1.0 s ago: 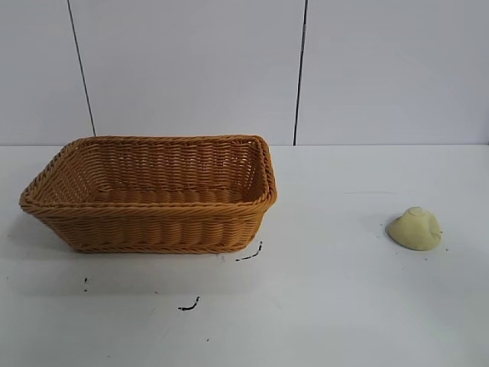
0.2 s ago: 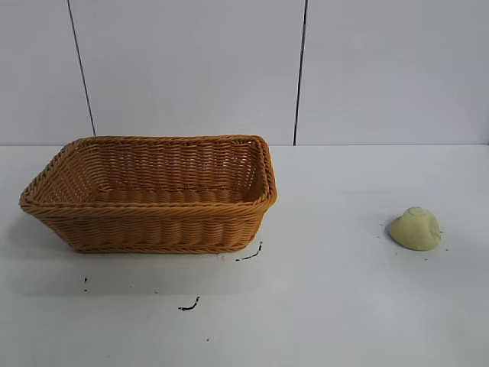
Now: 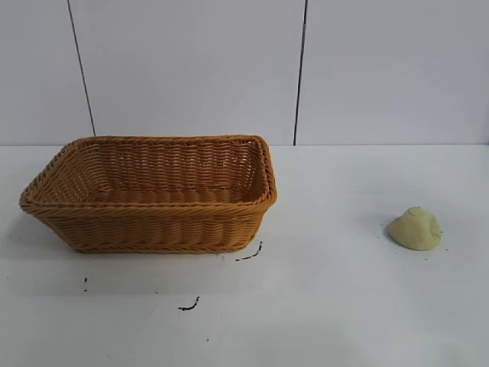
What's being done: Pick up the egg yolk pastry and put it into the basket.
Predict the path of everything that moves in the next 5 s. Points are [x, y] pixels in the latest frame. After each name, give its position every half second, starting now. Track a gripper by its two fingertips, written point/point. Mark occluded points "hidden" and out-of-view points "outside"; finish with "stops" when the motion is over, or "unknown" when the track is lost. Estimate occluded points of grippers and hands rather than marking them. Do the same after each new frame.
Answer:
pale yellow egg yolk pastry: [415, 229] [415, 229] [415, 229] [415, 229] [415, 229] [415, 229] [416, 228] [421, 204] [431, 136] [398, 92] [326, 66]
robot's right gripper: outside outside [449, 151]/outside [404, 178]/[450, 177] [392, 223]/[436, 223] [389, 229]/[432, 228] [396, 229]/[427, 229] [407, 229]/[418, 229] [418, 137]/[430, 138] [405, 85]/[416, 85] [312, 69]/[323, 68]

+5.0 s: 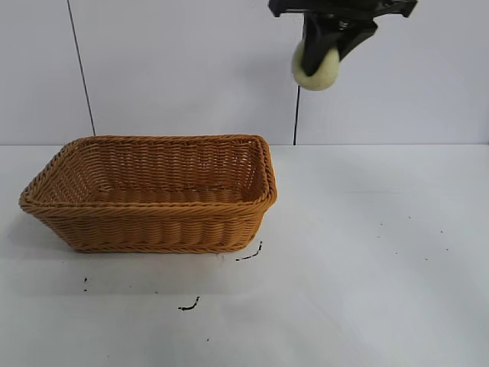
pale yellow egg yolk pastry: [316, 65] [206, 76] [164, 158] [164, 192] stops
robot's right gripper: [303, 68]/[313, 67] [190, 79]/[202, 78] [153, 163]/[163, 160] [152, 195]/[165, 191] [141, 192]/[180, 180] [166, 93]/[209, 90] [310, 84]/[348, 81] [386, 83]/[426, 84] [396, 68]/[439, 72] outside outside

